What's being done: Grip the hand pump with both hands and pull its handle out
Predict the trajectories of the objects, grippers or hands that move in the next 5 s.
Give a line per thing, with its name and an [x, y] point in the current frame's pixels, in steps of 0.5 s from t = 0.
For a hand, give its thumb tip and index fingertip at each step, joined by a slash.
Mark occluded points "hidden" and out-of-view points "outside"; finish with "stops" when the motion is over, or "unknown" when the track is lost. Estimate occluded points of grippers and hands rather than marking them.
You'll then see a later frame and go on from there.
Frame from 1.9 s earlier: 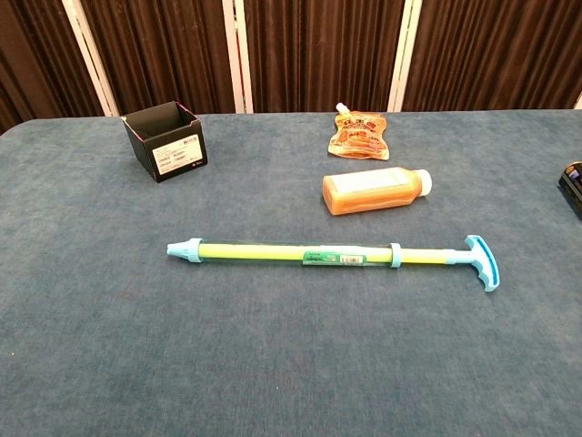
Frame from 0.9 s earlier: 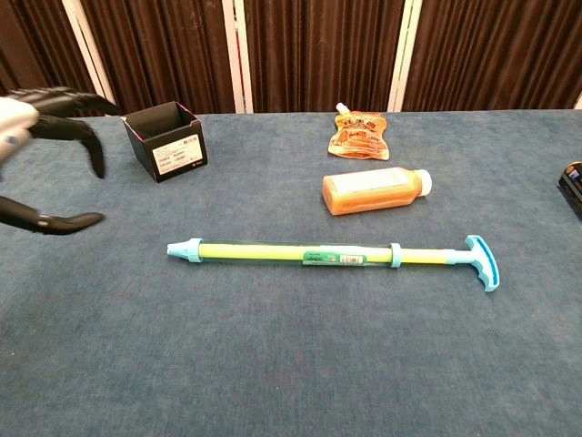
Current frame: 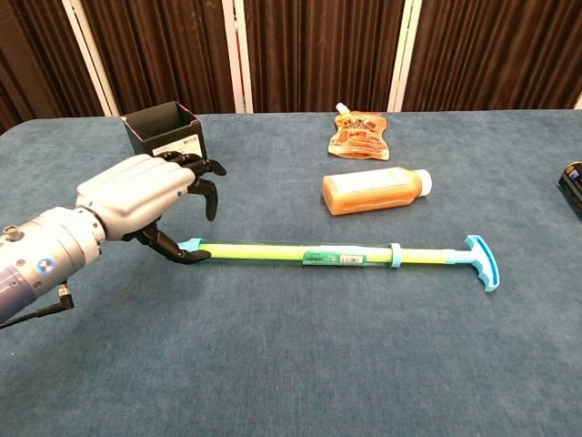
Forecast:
blue and green hand pump: [338, 255] [338, 255] [338, 255] [332, 243] [344, 255] [354, 281] [351, 297] [337, 298] [332, 294] [338, 296] [325, 298]
left robot hand: [211, 254]/[211, 219] [225, 266]/[224, 237] [225, 267]/[219, 243] [229, 265]/[219, 245] [241, 273]/[231, 251] [240, 291]/[231, 265] [230, 303]/[222, 274] [215, 300]/[209, 273] [211, 287]/[203, 263] [216, 286]/[208, 262] [201, 294]/[193, 273]
right robot hand: outside outside outside outside outside outside outside [580, 351]/[557, 307] [575, 355]/[530, 312] [552, 347]/[509, 304] [528, 365]/[489, 324]

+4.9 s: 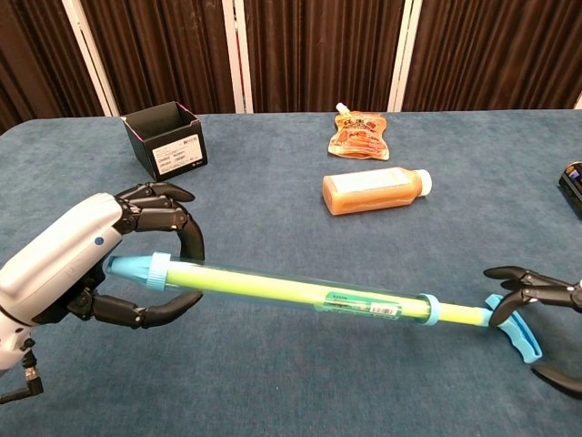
blue and green hand pump: [326, 297] [323, 303] [331, 308] [339, 313] [341, 313] [333, 291] [326, 256] [314, 230] [303, 210] [294, 193] [292, 182]
left robot hand: [202, 292]/[194, 270] [198, 303]/[191, 281] [203, 303]/[196, 281] [206, 302]/[198, 280] [199, 294]/[192, 272] [180, 271]/[174, 248] [150, 244]/[144, 219] [123, 229]/[115, 211] [92, 214]/[88, 199] [63, 203]/[64, 187] [44, 200]/[47, 184]
right robot hand: [531, 368]/[491, 326] [515, 353]/[479, 317] [502, 356]/[469, 322] [489, 356]/[464, 330] [484, 348]/[475, 343] [494, 335]/[483, 334] [515, 290]/[503, 289] [531, 255]/[519, 255] [544, 231]/[533, 231] [558, 208]/[548, 208] [570, 189]/[560, 191]

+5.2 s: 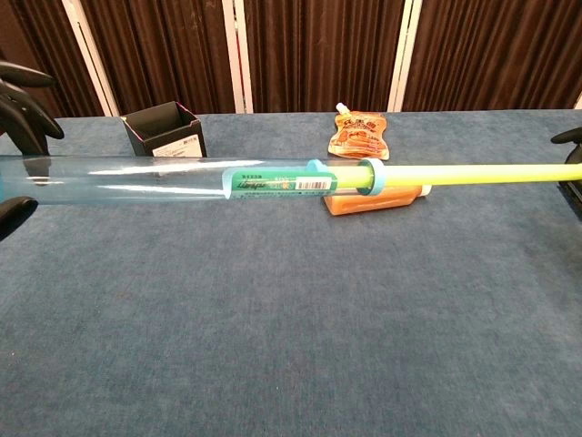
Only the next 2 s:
blue and green hand pump: [293, 179] [298, 170] [320, 204] [335, 298] [335, 298]
left robot hand: [37, 201]/[41, 184] [25, 199]/[29, 182] [90, 243]/[107, 211] [60, 287]/[95, 229] outside
right robot hand: [574, 183]/[563, 186] [580, 168]/[577, 168] [579, 191]/[566, 188] [565, 298]/[551, 214] outside

